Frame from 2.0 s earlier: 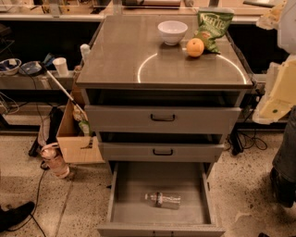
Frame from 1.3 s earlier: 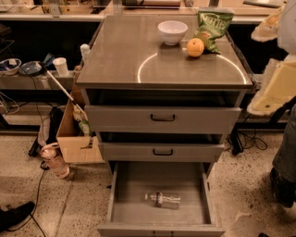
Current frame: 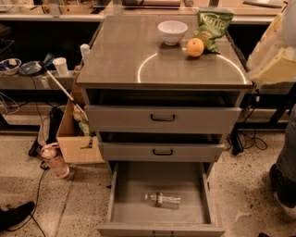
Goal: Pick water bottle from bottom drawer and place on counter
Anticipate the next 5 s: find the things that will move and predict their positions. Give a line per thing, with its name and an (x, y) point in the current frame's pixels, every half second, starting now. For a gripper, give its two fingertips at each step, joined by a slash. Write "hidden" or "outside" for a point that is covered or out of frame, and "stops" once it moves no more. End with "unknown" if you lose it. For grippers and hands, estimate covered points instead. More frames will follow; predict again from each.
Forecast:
robot gripper with yellow fingers: (248, 65)/(249, 76) (250, 39)/(245, 114) (246, 41)/(238, 135) (238, 56)/(228, 146) (231, 75)/(223, 153) (225, 90)/(220, 160) (221, 95)/(218, 163) (223, 100)/(222, 174) (218, 107)/(216, 184) (216, 114)/(207, 179) (214, 118)/(203, 176)

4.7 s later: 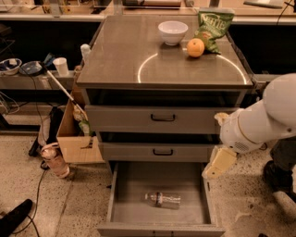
robot gripper with yellow fingers: (215, 116)/(205, 176) (214, 119)/(203, 175) (213, 124)/(200, 179) (213, 126)/(201, 183) (214, 127)/(203, 184) (212, 133)/(202, 188) (205, 144)/(196, 197) (197, 151)/(189, 201) (190, 156)/(181, 204) (182, 156)/(173, 203) (178, 156)/(168, 203)

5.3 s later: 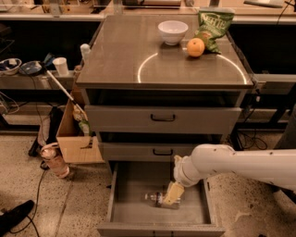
robot gripper with yellow fingers: (175, 157)/(165, 203) (170, 160)/(160, 204) (169, 165)/(158, 206) (168, 169)/(158, 208) (168, 169)/(158, 208) (167, 169)/(159, 208) (166, 168)/(160, 207) (165, 168)/(159, 207) (164, 168)/(158, 208) (163, 170)/(157, 209) (164, 173)/(158, 211)

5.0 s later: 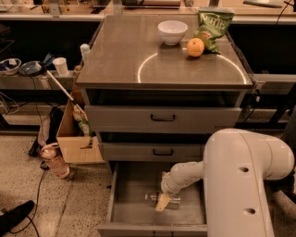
robot gripper with yellow fingers: (164, 173)/(158, 211) (165, 174)/(159, 211) (166, 175)/(160, 212) (166, 180)/(159, 215) (166, 182)/(159, 217) (165, 183)/(158, 217) (165, 184)/(157, 215) (164, 189)/(158, 211) (164, 194)/(159, 207) stops

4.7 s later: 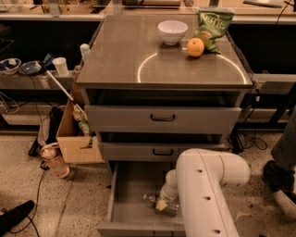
clear plastic water bottle: (162, 203) (165, 203) (168, 202) (172, 201) (174, 199) (175, 195) (177, 190) (178, 185) (179, 185) (178, 181) (178, 179)
robot gripper with yellow fingers: (163, 196)/(158, 209) (166, 195)/(161, 209) (169, 194)/(165, 208) (172, 192)/(168, 208) (173, 190)/(170, 206) (174, 187)/(171, 203) (175, 181)/(173, 198) (177, 176)/(175, 193) (177, 176)/(175, 193) (177, 173)/(175, 190) (178, 170)/(175, 188)

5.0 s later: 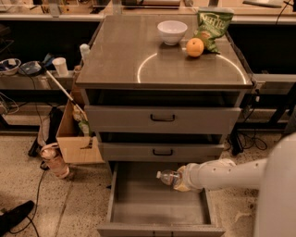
clear plastic water bottle: (178, 179) (180, 175) (181, 173) (180, 170) (178, 164) (176, 157) (174, 149) (173, 140) (173, 131) (170, 115) (168, 98)
robot gripper with yellow fingers: (178, 170)/(175, 188) (179, 166)/(177, 184) (180, 164)/(178, 182) (179, 162)/(178, 180) (177, 155)/(176, 173) (175, 148)/(174, 167) (173, 139)/(173, 159) (171, 130)/(172, 151) (171, 121)/(172, 143) (169, 103)/(171, 126) (166, 86)/(170, 110)

